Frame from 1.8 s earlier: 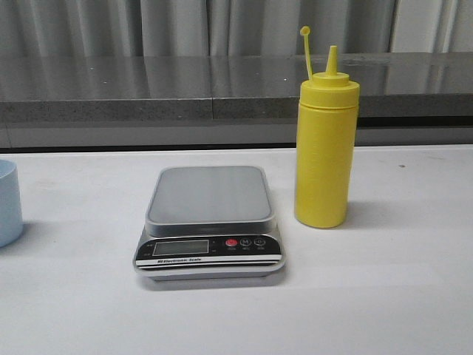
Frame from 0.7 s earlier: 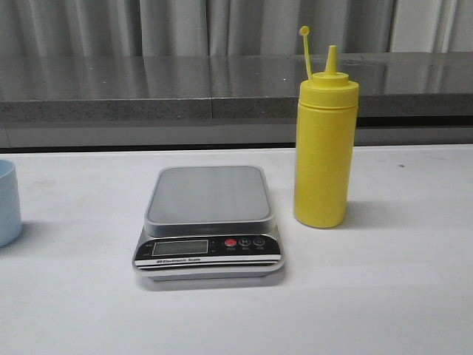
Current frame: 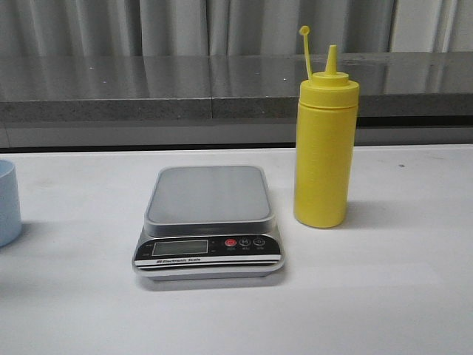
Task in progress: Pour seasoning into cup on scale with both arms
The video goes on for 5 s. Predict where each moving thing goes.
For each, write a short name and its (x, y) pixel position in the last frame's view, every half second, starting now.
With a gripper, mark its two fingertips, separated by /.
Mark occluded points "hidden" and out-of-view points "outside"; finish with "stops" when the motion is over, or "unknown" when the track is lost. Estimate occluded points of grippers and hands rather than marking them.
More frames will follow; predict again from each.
light blue cup: (4, 203) (4, 203) (4, 203) (8, 200) (34, 150) (108, 121) (185, 130) (190, 142) (195, 154) stops
robot's left gripper: outside outside outside outside outside (75, 73)/(78, 73) (158, 116)/(160, 116) (168, 136)/(170, 136) (170, 137)/(173, 137) (153, 138)/(193, 136) (79, 36)/(123, 31)

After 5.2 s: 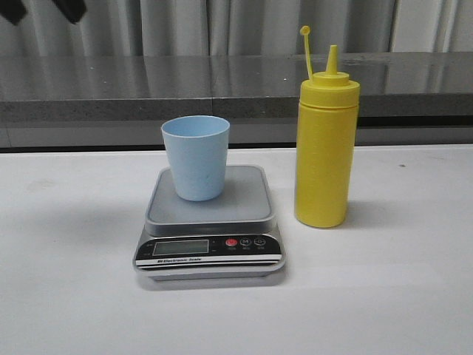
robot's left gripper: outside/(48, 8) outside outside outside stops
robot's right gripper: outside outside outside outside outside outside outside outside (442, 83)/outside (396, 112)/(452, 98) (356, 141)/(405, 128)

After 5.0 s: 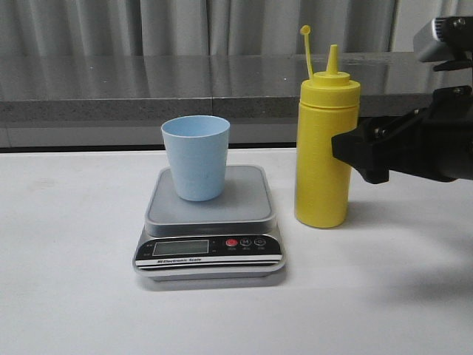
yellow squeeze bottle: (325, 145) (325, 145) (325, 145) (330, 143) (322, 127) (299, 90) (288, 90) (286, 88) (286, 83) (284, 76) (283, 71)
robot's right gripper: (356, 141)/(405, 128) (335, 141)/(381, 128) (311, 148)/(353, 137) (311, 147)/(344, 138) (302, 134)/(335, 121) (286, 109)/(308, 79) (277, 101)/(284, 60) (290, 111)/(284, 69) (287, 104)/(271, 62) (289, 95)/(268, 55) (287, 95)/(270, 54)

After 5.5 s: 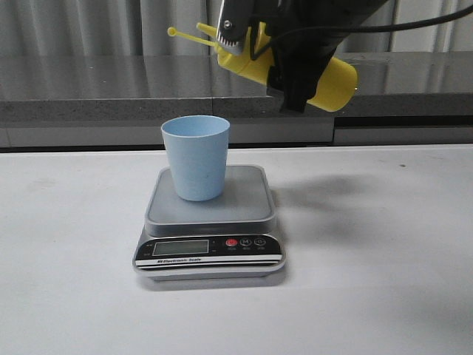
yellow squeeze bottle: (282, 65) (308, 29) (318, 46) (322, 88) (325, 115) (322, 132) (319, 148) stops
robot's right gripper: (276, 85)/(279, 42) (292, 54)/(317, 27) (296, 35)/(329, 26) (308, 119)/(341, 107) (298, 122)/(330, 106) (294, 147)/(325, 132) (300, 158)/(331, 144) (299, 165)/(338, 148) (301, 150)/(342, 133) (331, 164)/(375, 147) (428, 86)/outside

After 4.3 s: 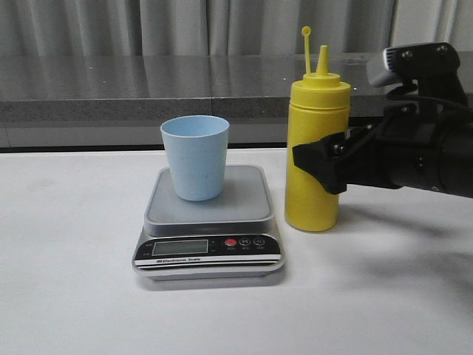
robot's right gripper: (313, 155)/(355, 138) (381, 134)/(433, 121) outside outside outside stops

